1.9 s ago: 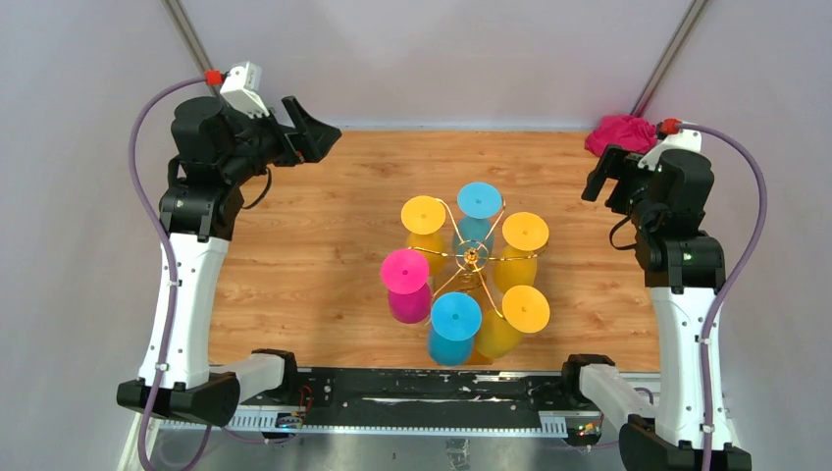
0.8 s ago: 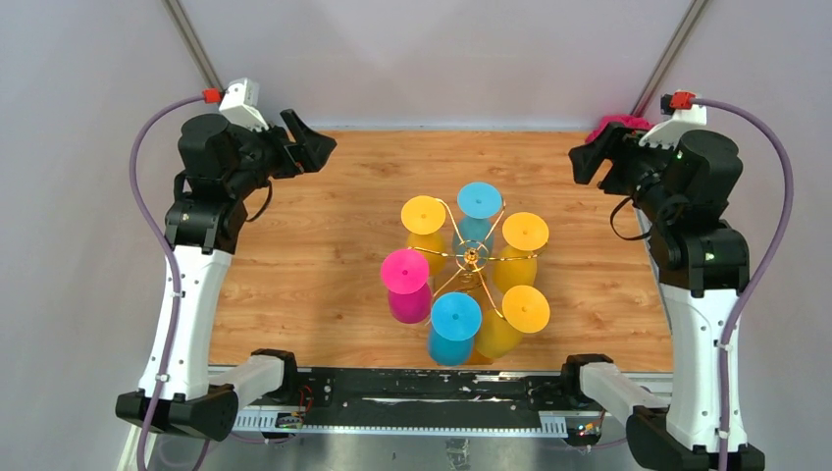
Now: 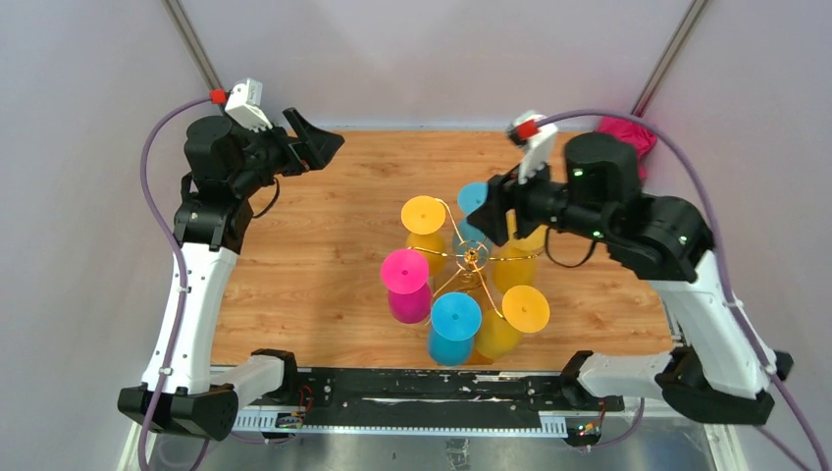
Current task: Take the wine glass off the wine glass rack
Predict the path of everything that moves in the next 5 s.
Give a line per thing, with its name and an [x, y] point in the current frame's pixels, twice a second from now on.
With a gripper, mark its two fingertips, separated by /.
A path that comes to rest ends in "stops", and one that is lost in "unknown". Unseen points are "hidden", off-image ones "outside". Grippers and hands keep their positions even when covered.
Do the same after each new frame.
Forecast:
gold wire glass rack with wooden base: [473, 275] [473, 275] [473, 275] [470, 275] [465, 274] [462, 268] [458, 259] [451, 241] [440, 217] [441, 199] [445, 194]
yellow wine glass: [520, 252] [520, 252] [520, 252] [518, 251] hidden [511, 241] [507, 234] [497, 216] [484, 196] [484, 178] [489, 170]
yellow wine glass: [511, 321] [511, 321] [511, 321] [507, 322] [499, 320] [494, 314] [487, 306] [474, 285] [462, 258] [461, 228] [466, 221]
yellow wine glass: [424, 234] [424, 234] [424, 234] [423, 233] [422, 229] [420, 223] [416, 213] [413, 190] [403, 166] [405, 145] [412, 139]
pink wine glass: [407, 286] [407, 286] [407, 286] [404, 284] [397, 277] [393, 270] [389, 259] [384, 235] [373, 209] [376, 185] [383, 178]
blue wine glass: [454, 329] [454, 329] [454, 329] [449, 328] [440, 323] [434, 315] [425, 306] [414, 280] [404, 253] [404, 224] [410, 216]
blue wine glass: [476, 221] [476, 221] hidden [474, 213] hidden [472, 211] [471, 203] [468, 183] hidden [456, 143] [460, 142]
robot's left gripper: [310, 142]/[342, 136] [307, 144]/[340, 139] [308, 149]/[341, 144] [309, 151]/[342, 146] [308, 152]/[340, 146] [307, 154]/[340, 148] [305, 154]/[338, 149] [297, 155]/[333, 149] [284, 157]/[323, 148] [284, 159]/[323, 150] [291, 158]/[329, 149]
robot's right gripper: [470, 217]/[493, 199] [470, 224]/[493, 206] [459, 255]/[477, 240] [467, 249]/[469, 247] [459, 243]/[462, 241] [458, 237]/[460, 235] [451, 228]/[454, 226] [443, 207]/[446, 205] [432, 176]/[435, 174] [435, 153]/[438, 152] [438, 148]/[440, 146]

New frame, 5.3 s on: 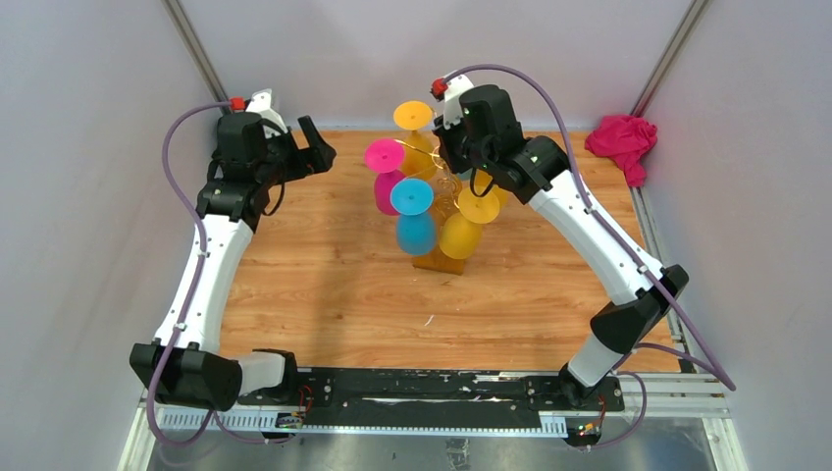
robot's left gripper: [297, 159]/[334, 150] [298, 159]/[335, 150] [297, 162]/[334, 154] [320, 142]/[348, 144] [333, 147]/[353, 143] stops
robot's right gripper: [442, 151]/[445, 150] [436, 143]/[447, 137] [442, 123]/[473, 110] [528, 130]/[555, 129] [509, 132]/[522, 137] [504, 132]/[515, 137] [504, 133]/[507, 135] [505, 124]/[505, 124] [513, 130]/[513, 130] [521, 128]/[521, 128] [519, 135]/[519, 135]

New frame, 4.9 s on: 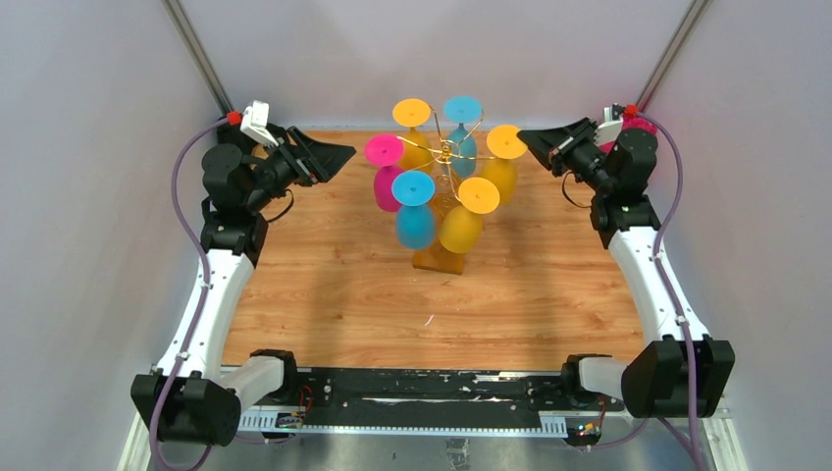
yellow wine glass: [502, 164] [481, 165] [484, 151] [517, 141] [550, 120] [515, 96] [430, 104] [398, 108] [378, 117] [365, 102] [320, 89]
robot's left gripper: [332, 151]/[353, 147] [331, 151]/[352, 147] [330, 156]/[352, 153] [328, 159]/[352, 155] [333, 129]/[352, 128] [361, 95]/[355, 116] [376, 108]/[356, 129] [383, 113]/[360, 132] [367, 143]/[359, 150] [360, 132]/[359, 133] [294, 40]/[295, 40]
robot's right gripper: [520, 134]/[520, 134] [494, 137]/[494, 137] [489, 120]/[489, 120] [537, 107]/[537, 107] [580, 85]/[580, 85] [550, 68]/[550, 68] [472, 72]/[472, 72] [439, 72]/[439, 72] [438, 78]/[438, 78] [453, 92]/[438, 89] [524, 107]/[541, 105]

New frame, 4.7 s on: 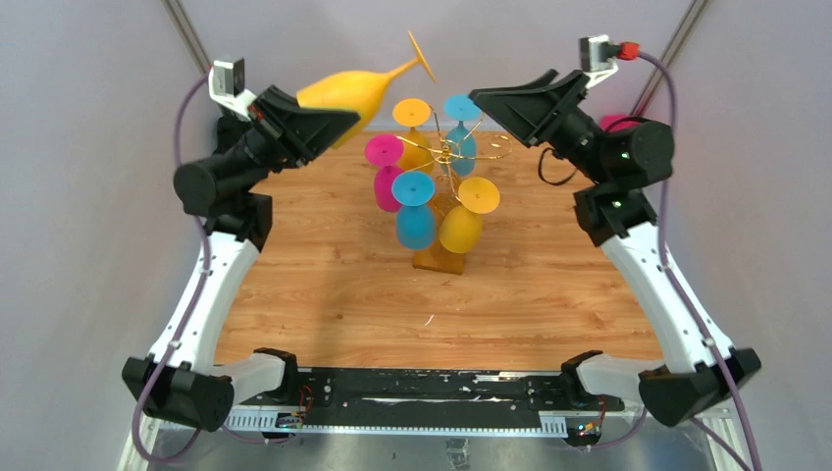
yellow wine glass: [360, 94] [301, 87] [291, 136] [298, 179] [304, 183] stops
robot's left gripper: [357, 109]/[357, 109] [291, 67]/[293, 67] [301, 165]/[302, 165] [312, 182]/[313, 182] [313, 187]/[324, 186] [304, 171]/[320, 169] [292, 121]/[310, 118] [314, 134]/[330, 130] [319, 135]/[334, 132] stops
robot's right gripper: [477, 94]/[472, 90] [533, 116]/[558, 117] [529, 129]/[559, 137] [529, 134]/[558, 142] [524, 137]/[552, 145] [513, 142]/[536, 150] [501, 166]/[519, 174] [491, 188]/[500, 195] [489, 189]/[490, 190] [489, 186]/[489, 186] [492, 183]/[492, 183]

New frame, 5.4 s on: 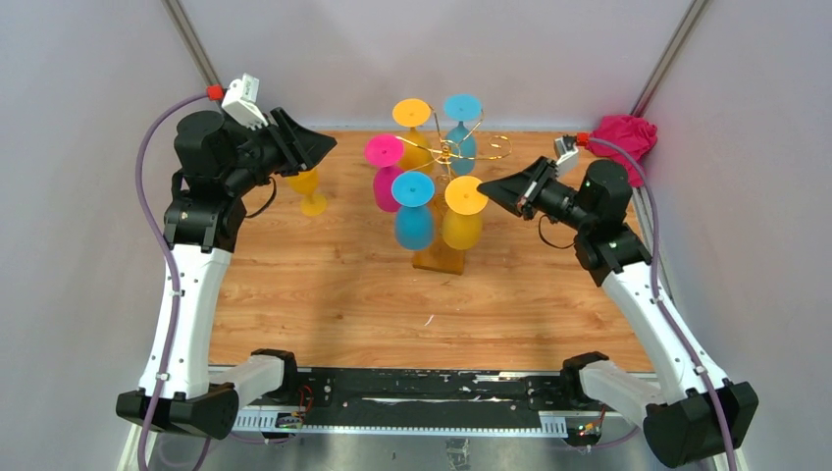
yellow wine glass: [464, 212] [459, 193] [483, 189] [492, 178] [487, 135] [432, 125] [405, 125] [376, 131] [329, 116] [271, 126] [265, 200]
robot's left gripper: [321, 142]/[334, 139] [322, 145]/[335, 142] [322, 145]/[335, 142] [325, 149]/[339, 146] [352, 140]/[365, 142] [370, 123]/[362, 138] [364, 129]/[349, 145] [349, 152]/[345, 156] [344, 144]/[343, 145] [239, 111]/[240, 110] [279, 214]/[280, 214]
robot's right gripper: [479, 187]/[479, 187] [473, 167]/[473, 167] [495, 165]/[495, 165] [521, 184]/[521, 184] [530, 122]/[530, 122] [476, 106]/[476, 106] [452, 105]/[452, 105] [426, 106]/[426, 106] [438, 116]/[421, 119] [496, 155]/[497, 143] [488, 157]/[505, 151]

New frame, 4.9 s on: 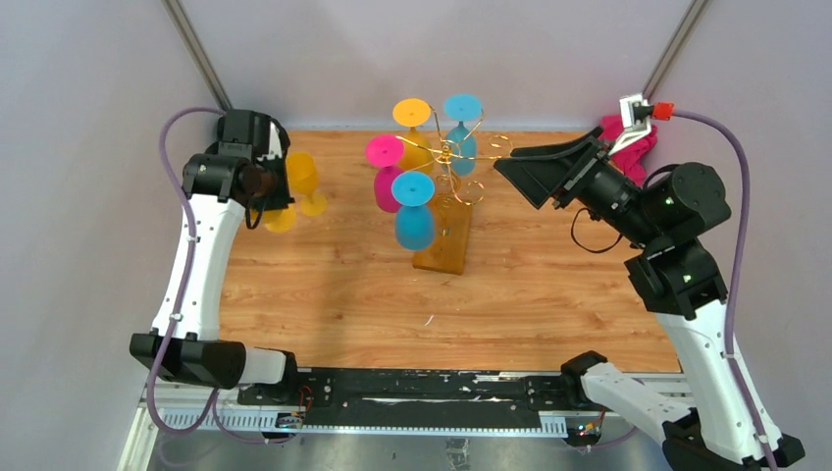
robot's left gripper: [282, 204]/[284, 204] [276, 206]/[277, 206] [273, 189]/[274, 189] [270, 193]/[271, 193] [257, 191]/[271, 186] [225, 153]/[242, 144] [327, 159]/[342, 156] [374, 182]/[382, 179] [379, 193]/[388, 190] [391, 198]/[400, 195] [397, 194]/[405, 190]
robot's right gripper: [496, 156]/[511, 148] [485, 154]/[503, 151] [485, 148]/[502, 150] [482, 145]/[495, 148] [482, 150]/[495, 153] [482, 152]/[495, 155] [483, 160]/[493, 162] stops

